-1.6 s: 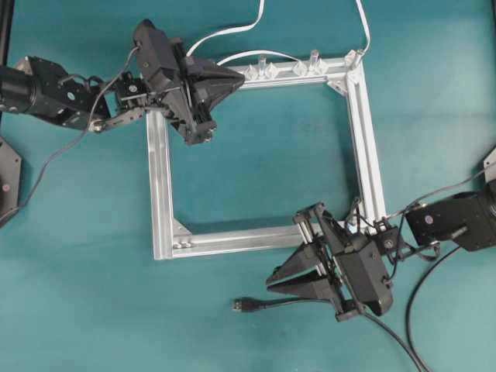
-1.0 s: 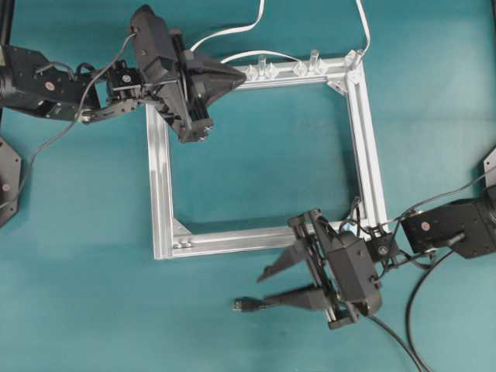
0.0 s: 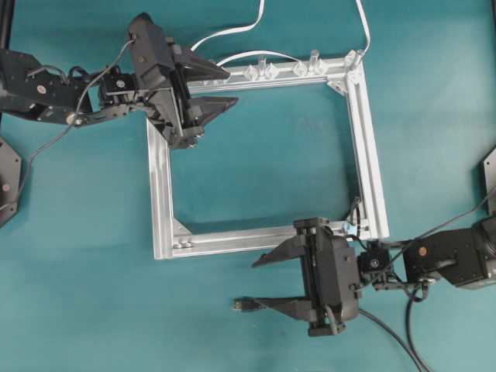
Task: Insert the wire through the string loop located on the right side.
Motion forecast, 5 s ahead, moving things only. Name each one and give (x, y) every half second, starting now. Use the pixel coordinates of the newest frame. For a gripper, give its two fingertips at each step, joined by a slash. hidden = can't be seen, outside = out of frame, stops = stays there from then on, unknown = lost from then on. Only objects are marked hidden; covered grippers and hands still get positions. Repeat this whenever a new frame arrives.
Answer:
black USB cable: (329, 310) (329, 310) (329, 310) (329, 311) (329, 312) (330, 312) (339, 310) (361, 301) (384, 292) (408, 278) (419, 260)
robot's left gripper: (225, 70)/(238, 106) (221, 73)/(234, 109) (217, 76)/(230, 112) (216, 77)/(228, 113) (216, 77)/(228, 113) (217, 80)/(229, 116) (218, 83)/(230, 120) (216, 91)/(227, 127) stops
robot's right gripper: (258, 308)/(255, 264) (256, 321)/(251, 279) (256, 322)/(253, 281) (259, 322)/(256, 285) (261, 313)/(260, 304) (262, 313)/(261, 304) (262, 315)/(260, 306) (263, 314)/(262, 305) (305, 295)/(303, 286) (362, 273)/(359, 264) (403, 254)/(400, 245)

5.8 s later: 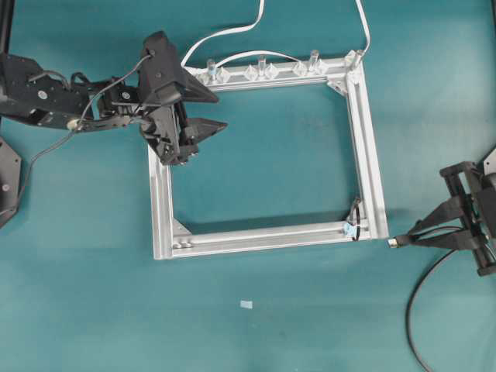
black USB cable: (438, 232) (436, 223) (436, 215) (435, 214) (434, 214) (433, 215) (433, 221) (440, 235) (433, 236) stops
robot's left gripper: (215, 94)/(226, 130) (215, 94)/(226, 129) (217, 93)/(228, 129) (217, 93)/(228, 129) (217, 93)/(228, 128) (222, 90)/(233, 126) (226, 95)/(237, 131) (227, 100)/(237, 136) (230, 111)/(238, 149) (237, 163)/(238, 204) (232, 205)/(228, 247)
robot's right gripper: (416, 242)/(413, 234) (413, 232)/(411, 223) (411, 221)/(409, 212) (411, 220)/(409, 211) (411, 220)/(409, 211) (410, 221)/(408, 212) (395, 222)/(393, 213) (366, 226)/(364, 218) (354, 229)/(353, 220) stops

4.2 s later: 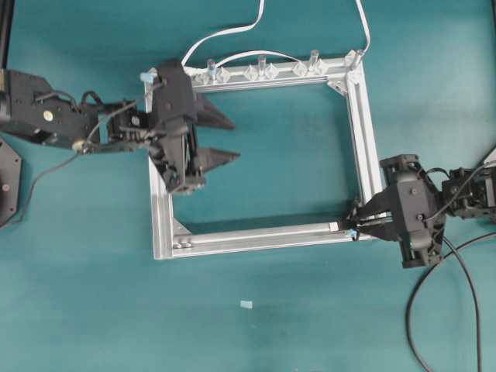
robot's left gripper: (233, 123)/(239, 162) (235, 192)/(232, 233) (233, 205)/(228, 247) (270, 213)/(266, 254) (329, 204)/(329, 245) (342, 205)/(342, 245) (342, 205)/(342, 245) (345, 217)/(345, 234) (348, 222)/(348, 238) (344, 220)/(345, 237) (343, 221)/(343, 238)
robot's right gripper: (354, 229)/(353, 220) (353, 228)/(352, 219) (353, 228)/(352, 219) (353, 228)/(352, 219) (352, 227)/(351, 218) (353, 227)/(351, 218) (353, 227)/(352, 218) (353, 227)/(352, 218) (354, 227)/(353, 218) (355, 225)/(354, 216) (358, 240)/(353, 200)

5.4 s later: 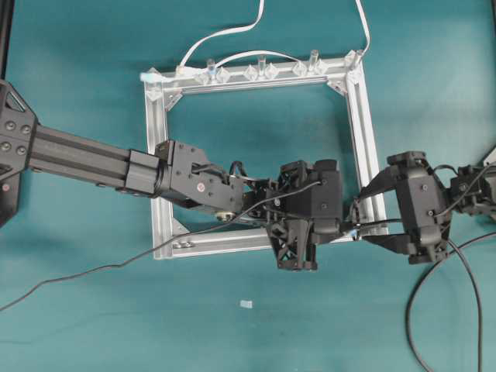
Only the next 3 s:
black USB cable: (432, 235) (408, 239) (368, 231) (338, 225) (327, 221) (322, 219) (327, 215)
robot's left gripper: (342, 221)/(342, 238) (317, 218)/(317, 235) (266, 209)/(265, 226) (206, 209)/(205, 226) (139, 223)/(137, 240) (136, 230)/(134, 247) (130, 216)/(125, 260)

